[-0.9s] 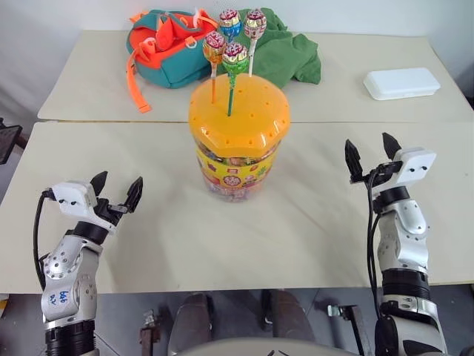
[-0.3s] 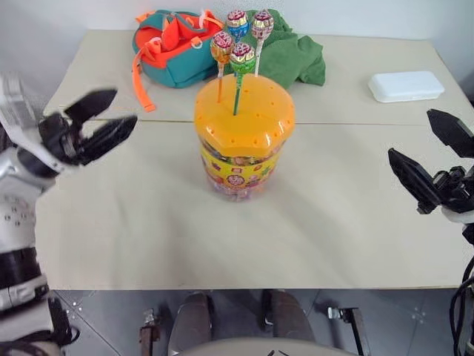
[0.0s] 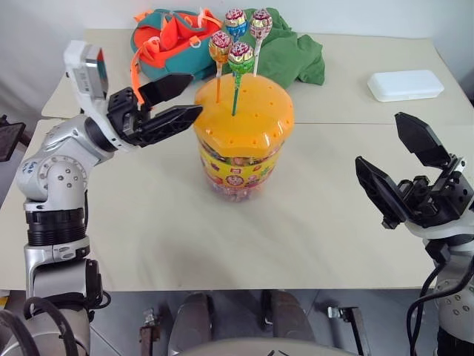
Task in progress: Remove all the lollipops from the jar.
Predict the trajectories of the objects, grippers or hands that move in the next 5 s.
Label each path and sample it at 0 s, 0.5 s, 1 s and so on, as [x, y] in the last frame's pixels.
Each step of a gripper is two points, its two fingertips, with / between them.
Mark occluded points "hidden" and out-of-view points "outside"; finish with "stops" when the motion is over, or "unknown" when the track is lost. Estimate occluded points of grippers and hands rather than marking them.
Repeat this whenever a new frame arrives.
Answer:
orange lollipop: [219, 59] [223, 56] [188, 58] [111, 166] [123, 167] [134, 169] [141, 169] [140, 169] [136, 170] [140, 169] [144, 168]
blue lollipop: [236, 35] [240, 34] [239, 32] [233, 35] [233, 36] [233, 36] [237, 36] [218, 13] [132, 152] [106, 186] [106, 182]
left gripper: [193, 76]/[203, 108] [218, 78]/[225, 93] [197, 84]/[201, 90] [124, 167]/[127, 172] [164, 113]/[169, 128] [205, 59]/[211, 84] [234, 44]/[238, 60] [214, 9]/[218, 13] [136, 156]/[138, 158] [106, 186]/[117, 197] [145, 108]/[153, 137]
right gripper: [357, 157]/[396, 113] [341, 163]/[381, 119] [328, 175]/[362, 127] [312, 221]/[319, 163] [335, 193]/[353, 140] [358, 165]/[388, 116] [366, 150]/[403, 101] [345, 148]/[379, 91] [317, 209]/[321, 150] [321, 219]/[325, 161] [349, 177]/[375, 124]

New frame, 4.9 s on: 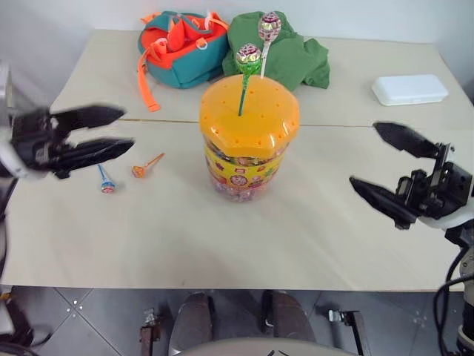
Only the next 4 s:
orange lollipop: [144, 168] [143, 168] [137, 171] [138, 170] [139, 169] [135, 171] [128, 174] [133, 173] [133, 173]
blue lollipop: [106, 182] [105, 183] [98, 187] [98, 186] [100, 185] [95, 189] [89, 192] hidden [92, 191]
green lollipop: [247, 70] [245, 70] [178, 40] [120, 147] [118, 224] [143, 225] [144, 227] [147, 225] [147, 224]
pink and white lollipop: [267, 37] [268, 36] [256, 36] [257, 37] [260, 37] [253, 36] [243, 34] [356, 83] [375, 179]
left gripper: [126, 111]/[135, 142] [220, 96]/[224, 116] [196, 59]/[199, 69] [134, 157]/[137, 160] [107, 201]/[121, 214] [102, 120]/[118, 146] [112, 105]/[125, 135] [146, 143]/[153, 187] [166, 166]/[172, 211]
right gripper: [350, 177]/[373, 124] [349, 176]/[380, 123] [334, 179]/[360, 112] [310, 212]/[314, 146] [302, 190]/[307, 137] [251, 93]/[271, 62] [231, 60]/[242, 48] [347, 99]/[351, 95] [371, 184]/[375, 180]

